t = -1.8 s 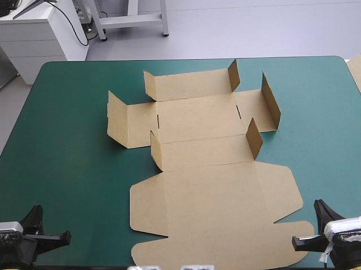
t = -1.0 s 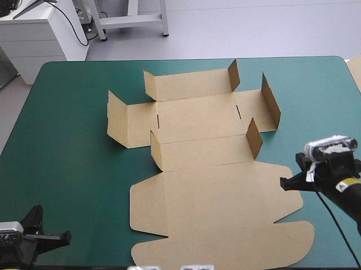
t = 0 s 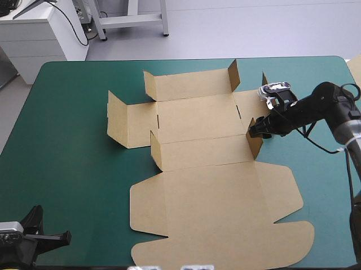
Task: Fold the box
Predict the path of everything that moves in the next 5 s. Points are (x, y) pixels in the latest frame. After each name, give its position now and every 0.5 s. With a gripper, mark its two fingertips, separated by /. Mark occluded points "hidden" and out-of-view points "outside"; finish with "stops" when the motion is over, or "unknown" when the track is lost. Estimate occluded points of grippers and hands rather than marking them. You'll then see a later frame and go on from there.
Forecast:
brown cardboard box: (208, 168) (208, 168) (208, 168) (221, 168) (217, 169) (209, 172) stops
left gripper: (36, 206)/(41, 206) (36, 206)/(41, 206) (36, 206)/(41, 206) (36, 206)/(41, 206) (36, 206)/(41, 206) (36, 206)/(41, 206) (36, 206)/(41, 206) (33, 202)/(38, 201) (33, 187)/(38, 187) (63, 177)/(67, 174) (80, 180)/(83, 175)
right gripper: (257, 122)/(270, 123) (251, 133)/(267, 131) (249, 144)/(260, 141) (245, 121)/(248, 118) (228, 117)/(228, 113) (207, 119)/(207, 115) (208, 121)/(213, 106) (223, 111)/(235, 99) (241, 109)/(256, 103) (258, 121)/(271, 117) (279, 147)/(289, 144)

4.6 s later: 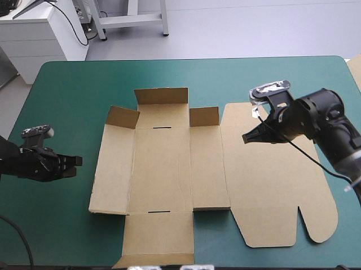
brown cardboard box: (210, 173) (210, 173) (210, 173) (210, 173) (210, 173) (205, 168) (190, 158) (189, 160) (190, 153) (191, 149) (190, 147)
left gripper: (72, 175)/(76, 170) (82, 182)/(85, 177) (96, 183)/(94, 182) (113, 179)/(102, 185) (127, 176)/(110, 188) (125, 165)/(120, 170) (119, 126)/(115, 129) (131, 106)/(127, 106) (149, 102)/(146, 98) (154, 105)/(153, 100) (154, 105)/(152, 100)
right gripper: (262, 124)/(275, 120) (285, 154)/(294, 151) (295, 165)/(303, 162) (297, 163)/(306, 160) (298, 163)/(307, 159) (298, 163)/(307, 159) (298, 163)/(307, 159) (298, 163)/(307, 160) (298, 163)/(307, 160) (298, 160)/(307, 156) (298, 159)/(307, 155)

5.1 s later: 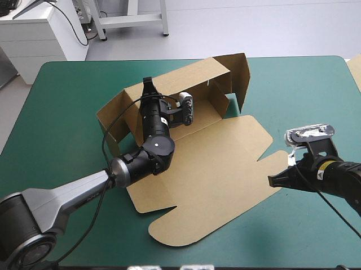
brown cardboard box: (190, 146) (200, 148) (205, 162) (207, 176) (213, 181) stops
left gripper: (153, 105)/(152, 100) (163, 100)/(161, 94) (165, 110)/(164, 105) (167, 117)/(166, 112) (176, 121)/(177, 116) (179, 121)/(179, 116) (178, 120)/(179, 115) stops
right gripper: (298, 159)/(307, 155) (298, 158)/(307, 154) (298, 157)/(307, 153) (298, 157)/(307, 153) (298, 156)/(307, 152) (296, 117)/(304, 114) (293, 96)/(299, 95) (284, 100)/(289, 100) (269, 103)/(273, 106) (265, 126)/(269, 124) (262, 136)/(265, 138)

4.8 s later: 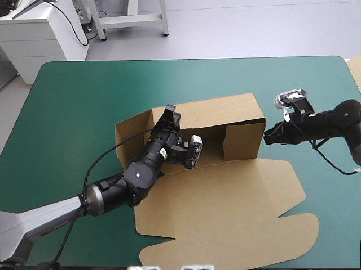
right gripper: (264, 133)/(267, 136) (258, 140)/(262, 144) (254, 144)/(258, 148) (273, 100)/(276, 104) (278, 97)/(281, 100) (273, 112)/(277, 114) (266, 128)/(269, 129) (257, 135)/(261, 138) (247, 138)/(256, 136) (237, 132)/(255, 125) (241, 124)/(252, 119)

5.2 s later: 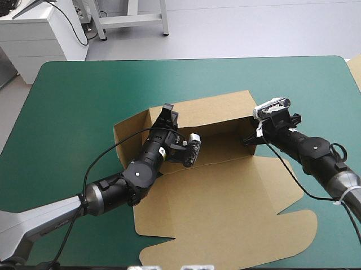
brown cardboard box: (210, 181) (210, 181) (211, 180) (213, 173) (213, 172) (213, 172) (213, 170) (211, 158) (211, 173) (212, 182) (211, 181)
left gripper: (174, 118)/(175, 113) (174, 125)/(176, 113) (167, 152)/(169, 120) (167, 164)/(168, 135) (161, 144)/(162, 127) (106, 92)/(110, 87) (75, 111)/(76, 106) (72, 118)/(73, 113) stops
right gripper: (245, 121)/(250, 119) (245, 121)/(249, 119) (244, 117)/(248, 115) (240, 101)/(244, 99) (239, 100)/(243, 98) (239, 99)/(243, 97) (239, 98)/(243, 96) (250, 87)/(255, 86) (258, 102)/(263, 101) (257, 115)/(262, 114) (252, 113)/(261, 112)

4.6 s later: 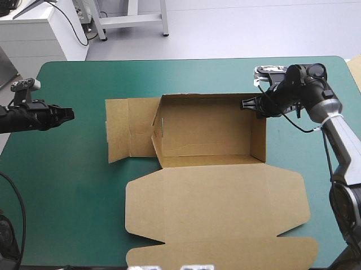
brown cardboard box: (212, 183) (210, 181) (209, 178) (208, 175) (208, 175) (208, 176) (220, 159) (221, 152) (223, 145) (224, 141) (225, 141)
left gripper: (74, 117)/(74, 113) (73, 117)/(73, 112) (73, 116)/(73, 112) (73, 116)/(73, 111) (74, 116)/(74, 111) (75, 116)/(75, 112) (77, 116)/(77, 111) (109, 112)/(109, 108) (139, 108)/(139, 104) (155, 103)/(155, 98) (160, 101)/(159, 95)
right gripper: (257, 117)/(262, 116) (250, 112)/(261, 111) (245, 109)/(264, 108) (247, 116)/(272, 116) (248, 124)/(265, 122) (252, 130)/(260, 128) (267, 102)/(272, 101) (266, 94)/(271, 92) (266, 87)/(271, 85) (267, 84)/(272, 83) (267, 84)/(272, 83)

